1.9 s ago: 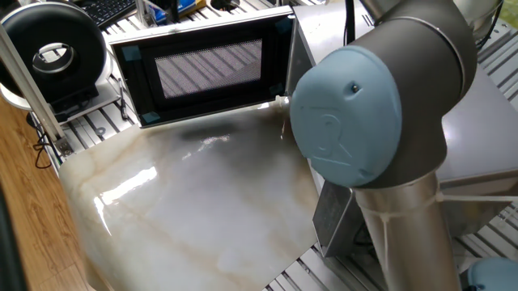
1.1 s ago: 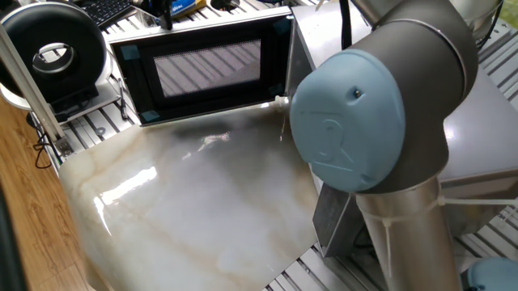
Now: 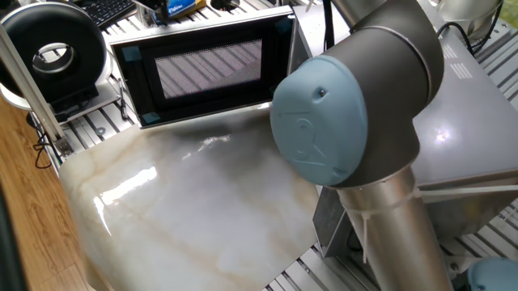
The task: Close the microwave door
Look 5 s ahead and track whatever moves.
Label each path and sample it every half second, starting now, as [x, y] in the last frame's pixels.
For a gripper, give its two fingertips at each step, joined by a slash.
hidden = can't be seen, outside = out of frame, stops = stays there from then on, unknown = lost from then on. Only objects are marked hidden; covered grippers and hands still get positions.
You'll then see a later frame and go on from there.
microwave door: [208, 70] [208, 70] [209, 71] [210, 74] [213, 80] [220, 88] [228, 95] [233, 99] stops
gripper: [164, 21]/[164, 21] [159, 26]/[159, 25] [157, 29]/[157, 29] [161, 42]/[161, 42] [171, 51]/[171, 51] [184, 62]/[185, 62] [194, 73]/[195, 73] [178, 74]/[179, 74] [165, 74]/[165, 73] [159, 73]/[160, 72] [156, 72]/[157, 72]

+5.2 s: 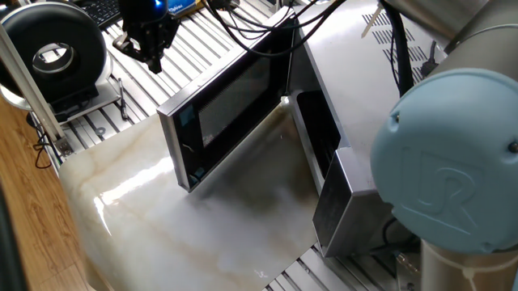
microwave door: [233, 99] [233, 99] [233, 99] [233, 99] [233, 99] [238, 101] [244, 104] stops
gripper: [154, 71]/[154, 71] [154, 76]/[154, 76] [156, 84]/[156, 84] [167, 90]/[168, 89] [183, 91]/[184, 91] [201, 92]/[202, 91] [211, 90]/[212, 90] [195, 91]/[196, 90] [183, 97]/[183, 97] [185, 94]/[185, 93] [182, 89]/[183, 89]

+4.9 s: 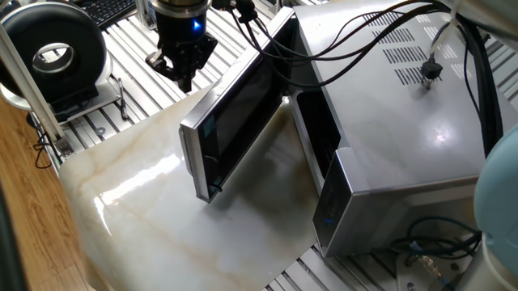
microwave door: [244, 104] [244, 104] [244, 104] [244, 104] [244, 104] [255, 108] [270, 112] [278, 113] [284, 114] stops
gripper: [183, 89]/[184, 89] [179, 90]/[179, 90] [185, 93]/[185, 93] [190, 93]/[190, 93] [205, 100]/[205, 100] [226, 104]/[226, 104] [245, 102]/[245, 102] [257, 101]/[257, 101] [262, 99]/[262, 99] [251, 100]/[251, 100] [222, 112]/[222, 112]

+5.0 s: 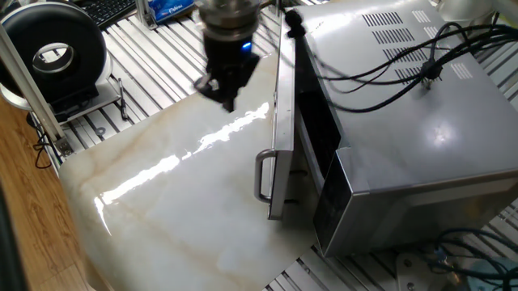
microwave door: [283, 114] [283, 114] [283, 114] [283, 114] [283, 114] [283, 114] [295, 114] [299, 114] [306, 113] stops
gripper: [226, 109]/[226, 109] [220, 112]/[220, 112] [240, 105]/[240, 104] [249, 102]/[250, 101] [252, 101]/[253, 101] [249, 104]/[249, 104] [263, 107]/[264, 107] [276, 103]/[276, 103] [288, 96]/[288, 96] [288, 93]/[288, 93] [277, 87]/[277, 87]

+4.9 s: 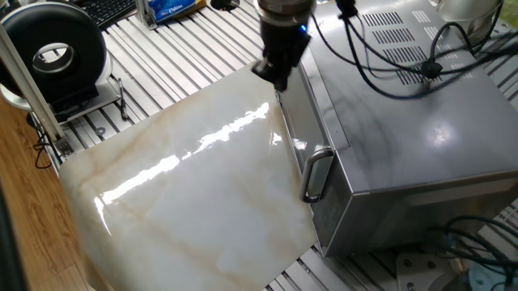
gripper: [278, 88]/[278, 88] [266, 51]/[267, 51] [272, 21]/[272, 21] [284, 9]/[284, 8] [292, 10]/[292, 9] [283, 9]/[283, 9] [264, 23]/[265, 23] [252, 36]/[252, 36] [247, 40]/[247, 39] stops

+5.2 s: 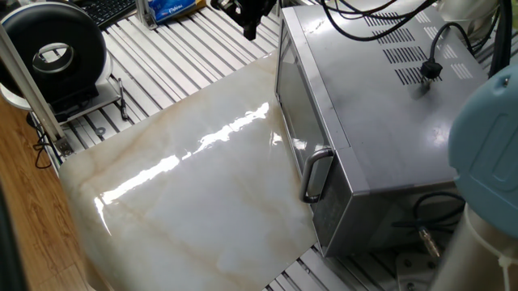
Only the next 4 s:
gripper: [248, 38]/[248, 38] [250, 42]/[251, 42] [247, 43]/[247, 43] [238, 52]/[239, 51] [241, 53]/[242, 52] [235, 58]/[235, 58] [230, 61]/[231, 61] stops

